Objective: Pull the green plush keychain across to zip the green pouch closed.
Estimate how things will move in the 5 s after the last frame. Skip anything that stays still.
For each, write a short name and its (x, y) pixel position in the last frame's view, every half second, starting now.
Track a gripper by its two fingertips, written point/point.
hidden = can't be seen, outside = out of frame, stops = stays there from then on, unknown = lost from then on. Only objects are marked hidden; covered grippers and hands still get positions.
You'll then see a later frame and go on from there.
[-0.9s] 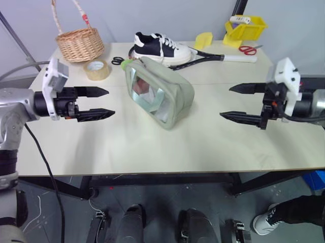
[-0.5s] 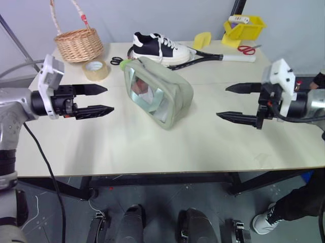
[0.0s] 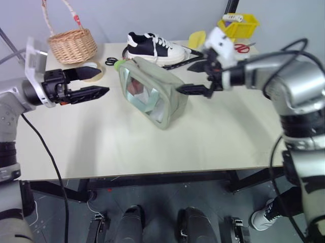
green pouch with clear window: (153, 92) (153, 92) (152, 90) (153, 107) (156, 112) (156, 111) (158, 110) stops
green plush keychain: (120, 65) (119, 65) (110, 67) (107, 99) (108, 106) (108, 106) (111, 106) (122, 97) (136, 86) (147, 86) (151, 88)
left gripper: (102, 71)/(110, 89) (98, 70)/(106, 88) (97, 72)/(105, 91) (98, 78)/(105, 98) (103, 83)/(107, 103) (105, 86)/(110, 106) (103, 100)/(108, 114) (114, 96)/(118, 106) (128, 87)/(132, 93) (128, 82)/(132, 97) (123, 97)/(126, 107)
right gripper: (187, 69)/(176, 90) (137, 59)/(137, 85) (143, 68)/(142, 79) (156, 94)/(153, 101) (164, 92)/(163, 115) (184, 99)/(181, 111) (191, 102)/(188, 109) stops

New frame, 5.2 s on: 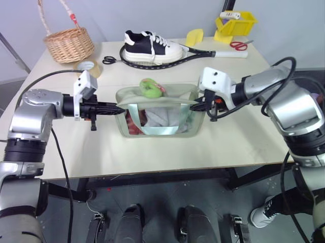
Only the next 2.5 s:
green pouch with clear window: (160, 110) (163, 110) (163, 110) (164, 110) (165, 114) (165, 115)
green plush keychain: (151, 89) (155, 89) (194, 85) (232, 88) (223, 117) (217, 123)
right gripper: (193, 102)/(189, 109) (165, 71)/(161, 99) (196, 76)/(191, 90) (233, 85)/(230, 89) (223, 116)/(221, 119) (214, 123)/(213, 127)

